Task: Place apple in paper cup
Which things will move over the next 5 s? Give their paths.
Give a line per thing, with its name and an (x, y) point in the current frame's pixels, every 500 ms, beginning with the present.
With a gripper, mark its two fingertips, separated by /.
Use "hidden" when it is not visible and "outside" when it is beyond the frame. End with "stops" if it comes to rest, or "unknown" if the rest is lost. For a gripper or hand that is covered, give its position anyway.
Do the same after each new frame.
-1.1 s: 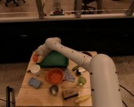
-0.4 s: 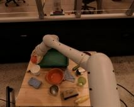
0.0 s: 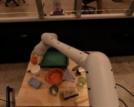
red apple: (34, 60) (34, 61) (34, 62) (34, 62) (34, 64) (35, 67) (36, 68) stops
robot's right gripper: (33, 60)/(32, 59) (32, 61)/(31, 60) (31, 62)/(30, 61) (32, 63)/(30, 61) (36, 66)/(27, 58) (38, 67)/(26, 58) (38, 67)/(26, 58) stops

